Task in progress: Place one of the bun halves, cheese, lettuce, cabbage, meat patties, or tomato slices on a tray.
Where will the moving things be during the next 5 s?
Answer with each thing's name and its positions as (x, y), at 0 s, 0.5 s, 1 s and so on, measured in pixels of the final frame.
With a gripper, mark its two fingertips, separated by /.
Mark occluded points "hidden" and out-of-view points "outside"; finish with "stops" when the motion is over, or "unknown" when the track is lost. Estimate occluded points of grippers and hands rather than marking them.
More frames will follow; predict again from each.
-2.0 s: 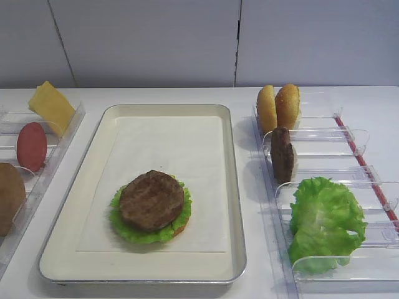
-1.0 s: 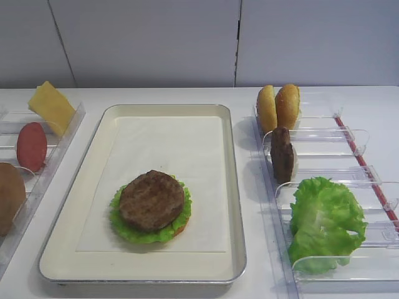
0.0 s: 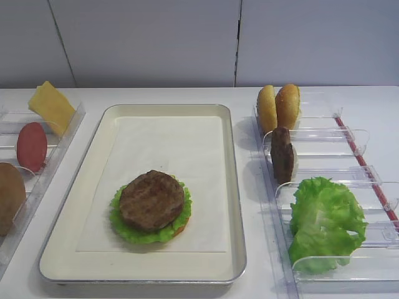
robot's left gripper: outside outside outside (4, 45)/(37, 43) (26, 63)/(54, 63) (38, 74)/(64, 74) (40, 75)/(63, 73) (42, 72)/(65, 70) (46, 80)/(68, 77) (51, 97)/(73, 94) (50, 88)/(71, 86)

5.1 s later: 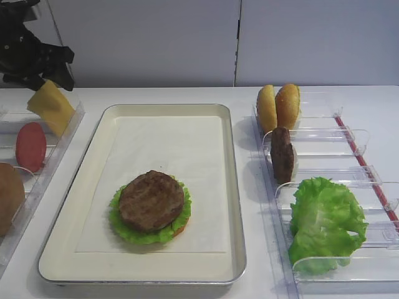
orange-yellow cheese slice: (52, 109) (53, 109) (53, 108) (50, 96) (44, 69) (48, 47) (90, 64) (121, 104) (141, 131) (155, 157) (158, 173)
robot's left gripper: (51, 87)/(71, 84) (53, 92)/(67, 91) (48, 98)/(48, 98) (52, 90)/(52, 90) (35, 45)/(35, 45) (42, 32)/(42, 32) (95, 56)/(95, 56) (118, 96)/(118, 96) (134, 120)/(134, 120) (146, 148)/(146, 148) (147, 161)/(147, 161)

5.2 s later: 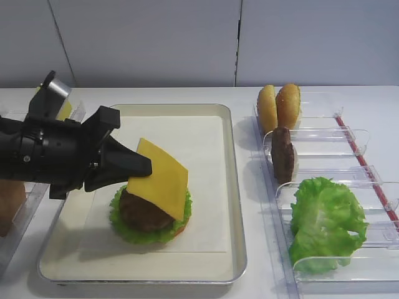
orange-yellow cheese slice: (159, 178) (158, 186) (154, 189) (150, 190) (148, 192) (148, 196) stops
robot's left gripper: (150, 168)/(150, 168) (148, 176)/(148, 176) (140, 179)/(140, 179) (136, 183)/(136, 183) (133, 185)/(135, 184) (124, 190)/(145, 179) (125, 180)/(147, 171) (111, 165)/(133, 164) (60, 120)/(85, 130) (8, 77)/(41, 87) outside

